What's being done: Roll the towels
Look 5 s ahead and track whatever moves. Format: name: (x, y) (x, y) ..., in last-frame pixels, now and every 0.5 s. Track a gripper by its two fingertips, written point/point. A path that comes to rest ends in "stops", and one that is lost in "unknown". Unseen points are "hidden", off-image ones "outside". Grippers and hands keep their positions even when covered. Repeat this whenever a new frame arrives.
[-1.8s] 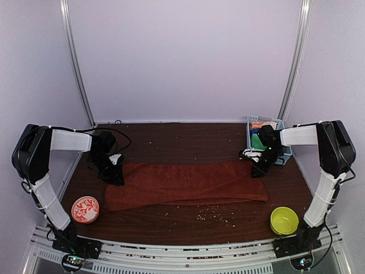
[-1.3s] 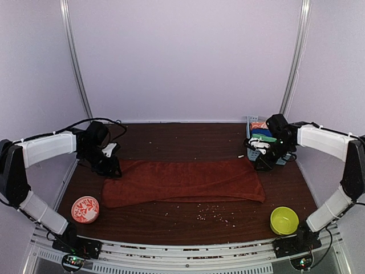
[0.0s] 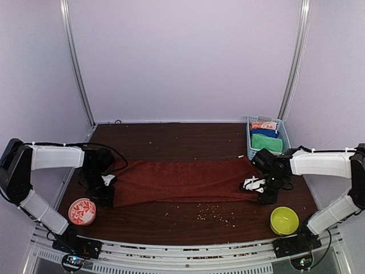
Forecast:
dark red towel: (184, 182) (186, 183) (187, 184) (188, 185) (188, 185) (188, 185) (187, 186) (186, 188) (186, 189) (186, 190) (187, 193)
robot's left gripper: (105, 206)/(112, 208) (105, 206)/(111, 208) (104, 207)/(108, 207) (101, 205)/(110, 206) (106, 208)/(110, 208) (107, 205)/(108, 205) (105, 210)/(105, 210) (103, 217)/(104, 217) (102, 216)/(102, 216) (102, 217)/(102, 217) (101, 218)/(104, 219)
robot's right gripper: (262, 204)/(264, 196) (265, 195)/(265, 193) (271, 202)/(271, 201) (271, 204)/(271, 197) (262, 189)/(264, 183) (264, 188)/(267, 182) (267, 186)/(270, 180) (266, 188)/(268, 181) (267, 204)/(268, 195) (268, 205)/(268, 203) (274, 214)/(272, 207)

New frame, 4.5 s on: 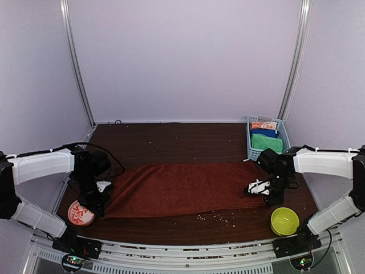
robot's left gripper: (102, 217)/(102, 217) (101, 218)/(104, 219) (111, 178)/(121, 180) (110, 163)/(121, 163) (109, 166)/(119, 166) (108, 166)/(118, 166) (115, 170)/(122, 170) (120, 169)/(120, 169) (118, 154)/(118, 154) (115, 155)/(115, 155) (110, 167)/(110, 167)
robot's right gripper: (268, 205)/(268, 203) (274, 214)/(272, 207) (267, 182)/(267, 175) (254, 167)/(258, 162) (251, 163)/(253, 161) (251, 160)/(251, 160) (252, 158)/(252, 158) (253, 158)/(253, 157) (258, 148)/(259, 148) (258, 150)/(258, 150) (262, 161)/(263, 161)

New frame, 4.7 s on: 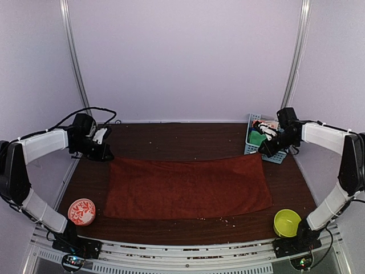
dark red towel: (187, 188) (186, 195) (186, 199) (185, 195) (185, 191) (184, 191) (183, 196) (184, 198) (185, 200) (186, 201) (187, 201)
robot's left gripper: (113, 158)/(113, 158) (108, 174)/(108, 174) (102, 186)/(102, 186) (102, 196)/(102, 196) (106, 163)/(106, 163) (109, 155)/(109, 155) (108, 157)/(108, 157) (111, 164)/(111, 164) (114, 162)/(114, 162) (114, 174)/(114, 174) (111, 196)/(111, 196)
robot's right gripper: (259, 151)/(260, 150) (264, 168)/(264, 168) (270, 178)/(270, 177) (272, 191)/(272, 190) (271, 179)/(271, 178) (271, 170)/(272, 169) (272, 175)/(272, 175) (273, 186)/(273, 186) (275, 197)/(275, 196) (275, 201)/(275, 201) (274, 205)/(274, 204)

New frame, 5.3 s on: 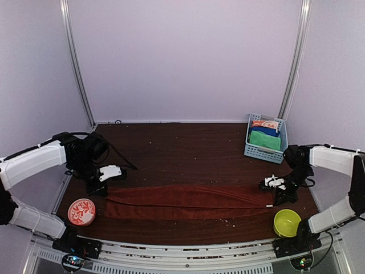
dark red towel: (188, 202) (189, 202) (190, 203) (190, 203) (192, 197) (194, 187) (192, 184) stops
robot's left gripper: (106, 196)/(106, 196) (105, 200)/(106, 204) (109, 178)/(112, 186) (130, 177)/(132, 177) (121, 192)/(122, 192) (130, 170)/(130, 170) (119, 165)/(126, 165) (110, 187)/(115, 185) (111, 193)/(115, 192) (116, 190)/(116, 190) (115, 183)/(115, 183)
robot's right gripper: (275, 204)/(275, 204) (276, 204)/(276, 203) (275, 192)/(275, 188) (267, 187)/(268, 183) (266, 188)/(267, 186) (266, 176)/(268, 173) (265, 186)/(267, 180) (269, 198)/(270, 191) (268, 199)/(269, 192) (267, 202)/(268, 194) (267, 202)/(268, 194)

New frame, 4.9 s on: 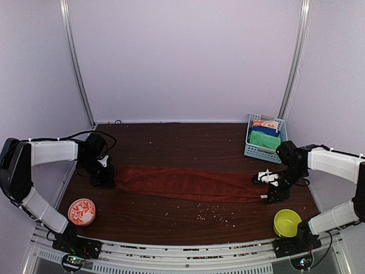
dark red towel: (192, 184) (192, 184) (192, 184) (192, 184) (192, 184) (192, 184) (192, 182) (193, 178) (193, 173) (195, 172) (195, 179)
robot's left gripper: (115, 186)/(115, 186) (114, 182)/(115, 182) (115, 180)/(115, 180) (115, 178)/(115, 178) (114, 167)/(114, 167) (115, 166)/(115, 166) (114, 168)/(114, 168) (109, 161)/(109, 161) (116, 145)/(116, 145) (120, 138)/(120, 138) (119, 159)/(119, 159)
robot's right gripper: (267, 202)/(268, 194) (266, 202)/(267, 194) (266, 200)/(267, 194) (268, 201)/(268, 195) (268, 194)/(269, 192) (266, 198)/(267, 192) (267, 194)/(267, 193) (267, 172)/(268, 171) (271, 149)/(271, 149) (274, 146)/(274, 146) (274, 156)/(274, 155)

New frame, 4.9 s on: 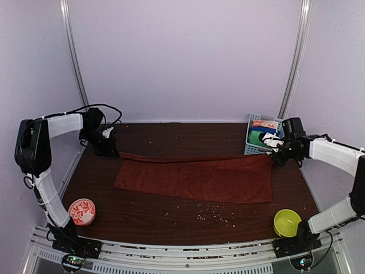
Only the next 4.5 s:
dark red towel: (196, 179) (192, 182) (192, 183) (192, 185) (192, 186) (191, 187) (192, 188) (192, 187) (192, 185) (192, 184)
robot's left gripper: (119, 156)/(119, 156) (116, 173)/(116, 173) (115, 175)/(115, 175) (113, 176)/(113, 176) (111, 173)/(111, 173) (109, 185)/(111, 185) (113, 160)/(114, 160) (127, 171)/(127, 171) (118, 171)/(118, 171) (116, 161)/(118, 160)
robot's right gripper: (274, 154)/(274, 154) (272, 181)/(273, 181) (272, 192)/(272, 192) (271, 198)/(271, 198) (271, 198)/(271, 198) (271, 208)/(271, 202) (268, 189)/(270, 182) (265, 186)/(268, 181) (265, 178)/(269, 172) (272, 178)/(279, 173)

